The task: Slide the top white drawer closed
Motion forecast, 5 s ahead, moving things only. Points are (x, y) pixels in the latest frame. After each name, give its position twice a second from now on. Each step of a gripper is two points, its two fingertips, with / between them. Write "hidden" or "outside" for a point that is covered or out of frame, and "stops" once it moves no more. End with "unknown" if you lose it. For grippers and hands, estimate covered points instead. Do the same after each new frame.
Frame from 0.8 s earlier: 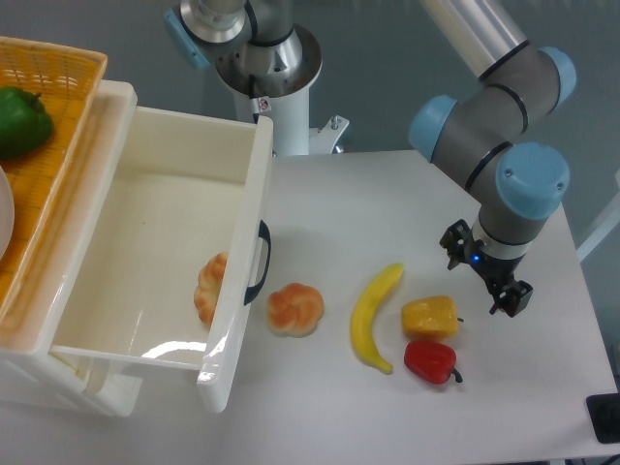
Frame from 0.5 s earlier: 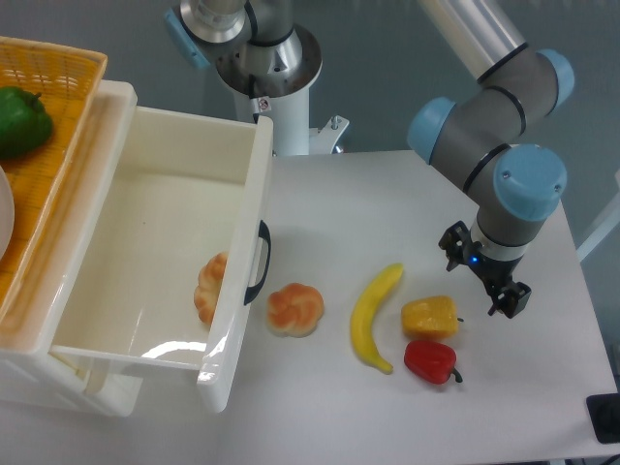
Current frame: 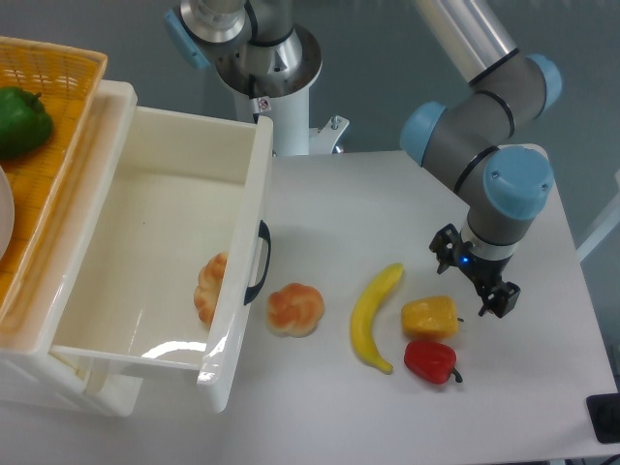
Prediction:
top white drawer with black handle: (161, 252) (161, 252) (161, 252) (161, 252) (161, 252) (161, 252) (157, 251) (146, 249) (128, 247) (105, 243) (81, 240)
orange bread roll: (218, 288) (218, 288) (218, 288) (218, 288) (218, 288) (218, 288) (215, 286) (205, 284) (197, 282) hidden hidden
gripper: (480, 310)/(443, 271) (477, 305)/(430, 275) (404, 295)/(394, 290) (346, 291)/(346, 291) (299, 278)/(299, 278) (282, 267)/(282, 267) (269, 259)/(269, 259) (258, 254)/(258, 254) (243, 254)/(243, 254) (216, 247)/(216, 247) (190, 241)/(190, 241)

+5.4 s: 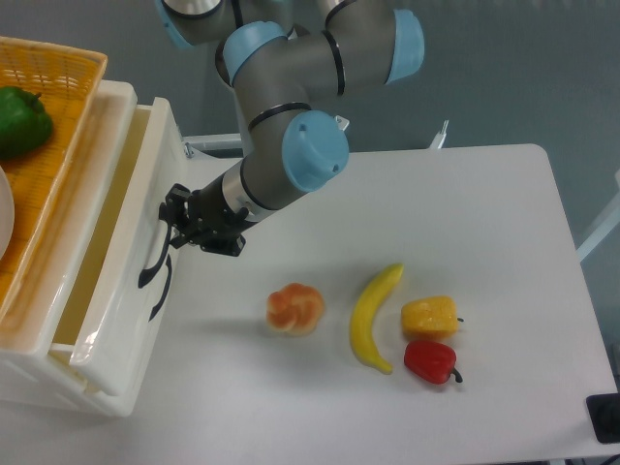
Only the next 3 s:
top white drawer with black handle: (66, 238) (55, 236) (43, 234) stops
gripper: (174, 241)/(174, 241) (163, 240)/(163, 240) (149, 237)/(149, 237) (157, 245)/(148, 237) (250, 286)/(200, 250) (366, 319)/(312, 291) (467, 304)/(414, 276)

